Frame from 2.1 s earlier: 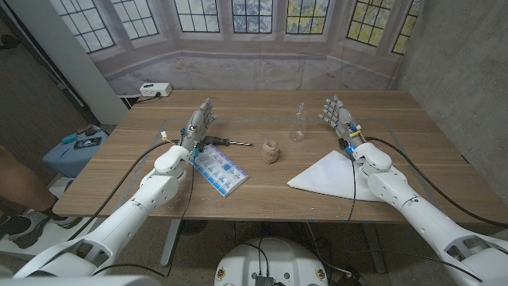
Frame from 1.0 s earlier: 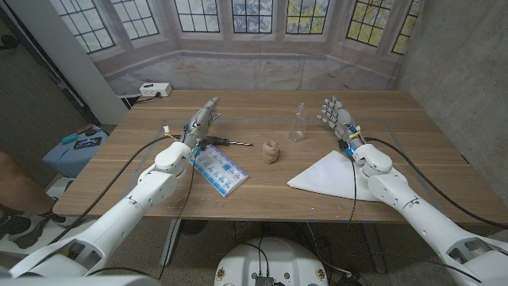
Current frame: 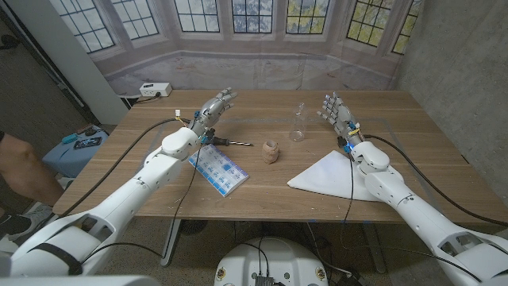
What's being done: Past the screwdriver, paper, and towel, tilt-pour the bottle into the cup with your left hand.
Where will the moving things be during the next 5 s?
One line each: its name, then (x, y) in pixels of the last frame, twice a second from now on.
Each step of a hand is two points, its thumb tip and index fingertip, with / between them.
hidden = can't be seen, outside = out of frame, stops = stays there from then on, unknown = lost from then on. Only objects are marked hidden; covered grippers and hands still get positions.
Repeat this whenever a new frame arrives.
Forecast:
left robot hand: (235, 95)/(231, 88) (244, 96)/(240, 87) (253, 97)/(248, 86) (262, 98)/(257, 84) (267, 101)/(263, 85) (272, 103)/(270, 85) (278, 105)/(276, 86) (281, 107)/(280, 87) (285, 108)/(283, 88) (288, 111)/(289, 91) (292, 115)/(290, 95)
right robot hand: (334, 92)/(326, 96) (336, 91)/(328, 95) (338, 90)/(329, 93) (340, 89)/(331, 91) (342, 88)/(333, 91) (345, 89)/(336, 92) (348, 90)/(339, 93) (350, 91)/(342, 94) (353, 93)/(345, 95) (356, 92)/(348, 95) (358, 93)/(350, 96)

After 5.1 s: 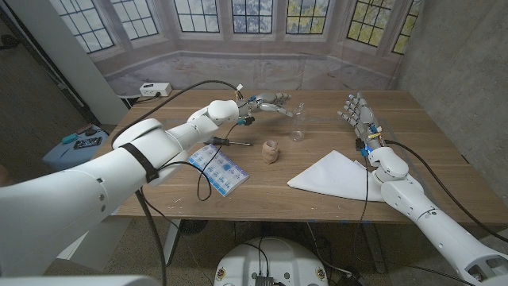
left robot hand: (293, 115)/(291, 96) (296, 118)/(294, 99) (300, 120)/(298, 102) (303, 122)/(302, 105) (303, 124)/(302, 107) (302, 125)/(301, 109) (303, 126)/(302, 111) (304, 127)/(302, 112) (303, 126)/(302, 111) (302, 125)/(301, 110) (299, 124)/(301, 108)
right robot hand: (359, 93)/(350, 96) (360, 94)/(351, 97) (360, 96)/(352, 98) (361, 97)/(352, 99) (362, 100)/(354, 103) (363, 103)/(355, 105) (363, 104)/(355, 106) (363, 104)/(355, 106) (361, 104)/(354, 107) (360, 103)/(352, 106) (358, 102)/(350, 105)

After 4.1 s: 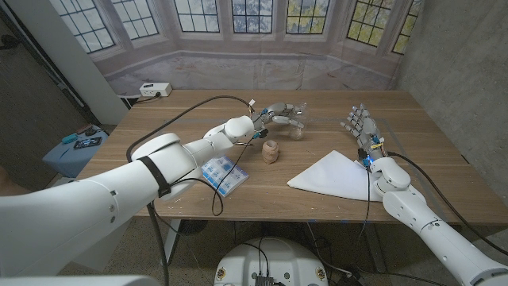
clear plastic bottle: (299, 123) (298, 122) (297, 120) (295, 118) (293, 116) (291, 115) (288, 114) (285, 113) (281, 113) (278, 113) (275, 113)
left robot hand: (303, 126)/(302, 111) (301, 125)/(301, 110) (299, 124)/(301, 108) (297, 123)/(300, 106) (294, 121)/(298, 105) (292, 120)/(297, 103) (288, 119)/(294, 103) (284, 117)/(290, 103) (280, 115)/(286, 103) (278, 115)/(283, 104) (275, 115)/(280, 104)
right robot hand: (361, 104)/(354, 107) (359, 103)/(352, 106) (357, 102)/(350, 105) (356, 101)/(348, 104) (354, 100)/(346, 103) stops

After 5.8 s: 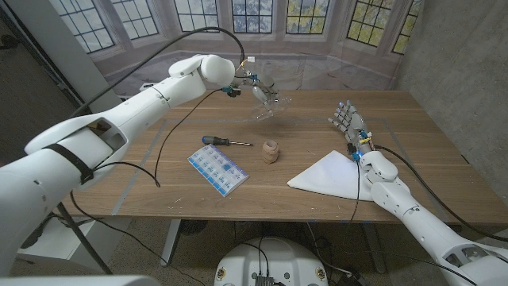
clear plastic bottle: (270, 110) (268, 109) (265, 109) (262, 109) (256, 110) (250, 111) (248, 112) (244, 112) (241, 113) (238, 115) (234, 116)
left robot hand: (270, 111)/(275, 101) (267, 111)/(272, 102) (265, 111)/(270, 102) (261, 111)/(267, 103) (254, 112)/(262, 105) (249, 113)/(258, 107) (246, 114)/(256, 109) (242, 115)/(252, 111) (238, 116)/(249, 113) (235, 118)/(246, 116) (231, 119)/(242, 118)

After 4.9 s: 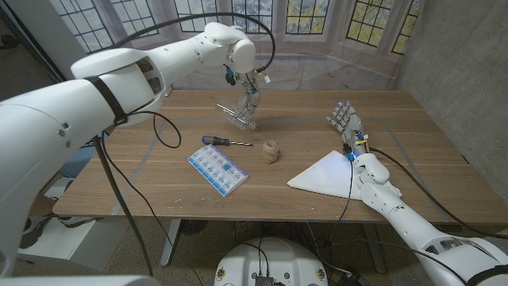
clear plastic bottle: (235, 116) (229, 116) (226, 115) (228, 116) (229, 116) (230, 115) (231, 114) (233, 113) (238, 110) (247, 107) (255, 107)
left robot hand: (233, 119)/(243, 118) (226, 119)/(237, 118) (222, 120)/(234, 118) (224, 121)/(235, 118) (225, 122)/(236, 117) (226, 122)/(237, 116) (227, 121)/(238, 116) (229, 120)/(239, 114) (235, 118)/(245, 110) (245, 114)/(253, 106) (255, 113)/(262, 103)

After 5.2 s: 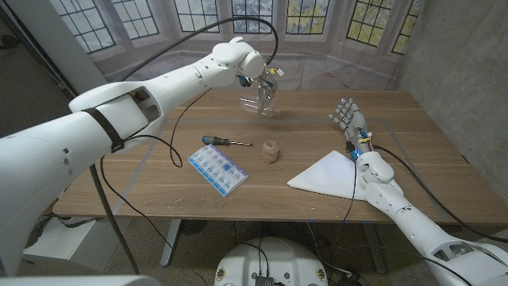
clear plastic bottle: (259, 106) (267, 105) (273, 105) (276, 107) (277, 108) (278, 107) (279, 106) (280, 109) (281, 112) stops
left robot hand: (260, 112)/(266, 102) (270, 110)/(273, 99) (277, 109)/(278, 97) (281, 109)/(280, 97) (282, 110)/(280, 97) (283, 110)/(278, 96) (284, 107)/(277, 95) (284, 110)/(278, 97) (284, 112)/(279, 99) stops
right robot hand: (351, 98)/(343, 100) (352, 97)/(344, 99) (352, 96)/(344, 98) (351, 95)/(343, 96) (348, 94)/(340, 95) (345, 93)/(337, 94) (342, 91)/(334, 92) stops

